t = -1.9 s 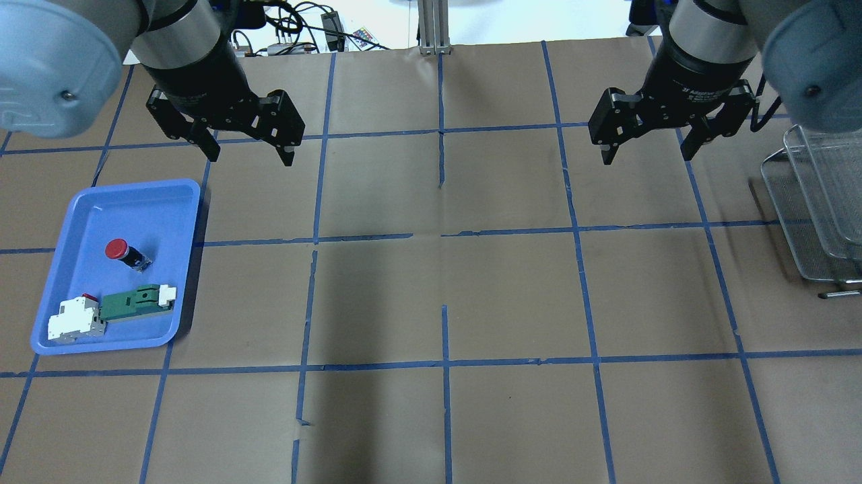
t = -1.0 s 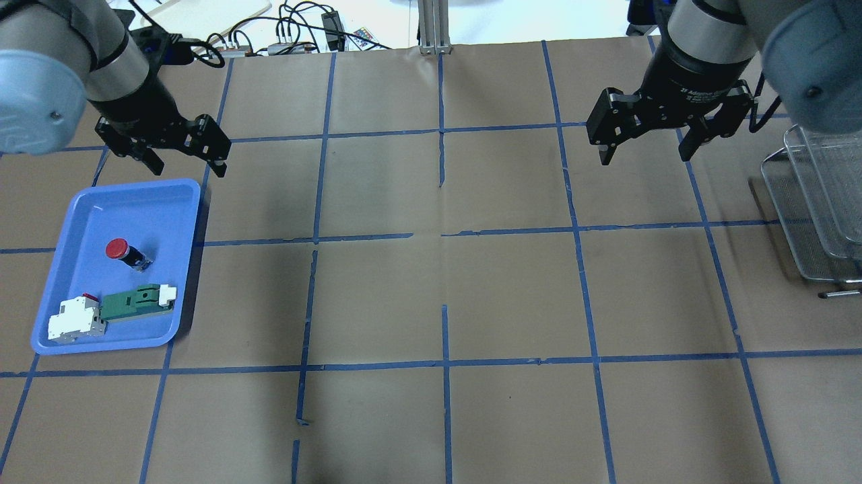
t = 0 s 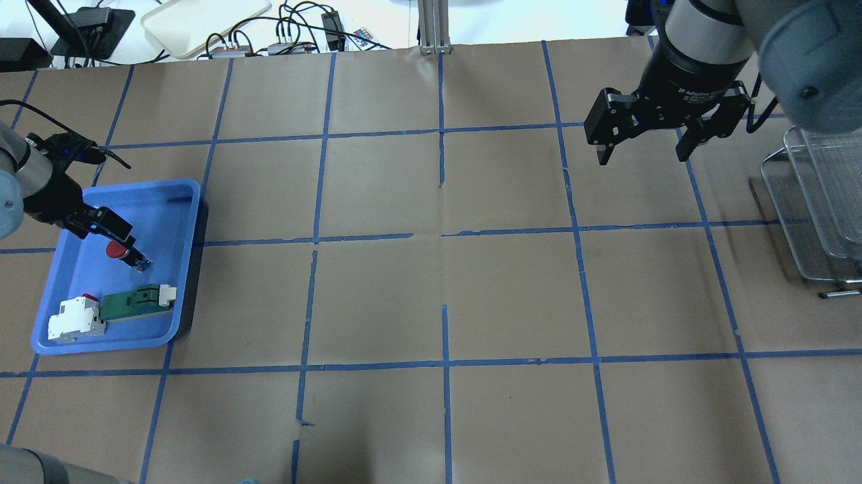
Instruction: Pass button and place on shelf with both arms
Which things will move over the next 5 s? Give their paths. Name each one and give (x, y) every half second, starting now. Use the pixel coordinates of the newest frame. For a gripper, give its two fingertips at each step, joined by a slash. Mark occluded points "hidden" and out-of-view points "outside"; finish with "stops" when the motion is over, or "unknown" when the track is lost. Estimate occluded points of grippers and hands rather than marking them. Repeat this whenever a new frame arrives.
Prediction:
red push button: (128, 254) (128, 254) (128, 254) (147, 246) (234, 209) (321, 172) (414, 137) (486, 101) (501, 92) stops
robot's left gripper: (89, 235)/(131, 244) (98, 239)/(138, 248) (107, 244)/(138, 251) (117, 244)/(135, 248) (176, 212)/(191, 212) (294, 170)/(307, 159) (411, 140)/(425, 121) (468, 105)/(482, 78) (483, 99)/(498, 71) stops
robot's right gripper: (606, 160)/(679, 156) (606, 160)/(679, 156) (606, 160)/(679, 156) (606, 160)/(680, 156) (607, 160)/(680, 155) (607, 160)/(681, 156) (607, 160)/(681, 156) (605, 156)/(676, 156) (558, 146)/(618, 143) (561, 163)/(605, 121) (568, 161)/(570, 84)

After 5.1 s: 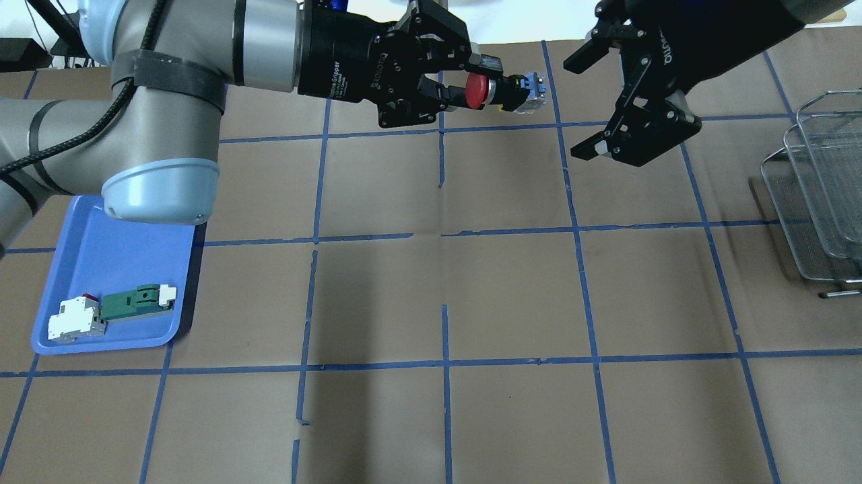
red push button: (505, 91) (515, 94) (527, 91) (530, 86) (532, 85) (534, 86) (615, 93) (768, 111) (858, 126) hidden hidden
robot's left gripper: (485, 98)/(501, 69) (495, 101)/(512, 72) (506, 98)/(524, 68) (507, 92)/(525, 61) (508, 87)/(526, 54) (495, 94)/(527, 27) (469, 65)/outside (429, 69)/(469, 7) (389, 100)/(433, 58) (324, 141)/(379, 116) (266, 171)/(330, 162)
robot's right gripper: (570, 157)/(565, 77) (565, 133)/(555, 51) (558, 136)/(550, 58) (549, 140)/(543, 68) (545, 124)/(542, 94) (545, 123)/(542, 94) (622, 115)/(621, 89) (814, 122)/(816, 101) outside outside outside

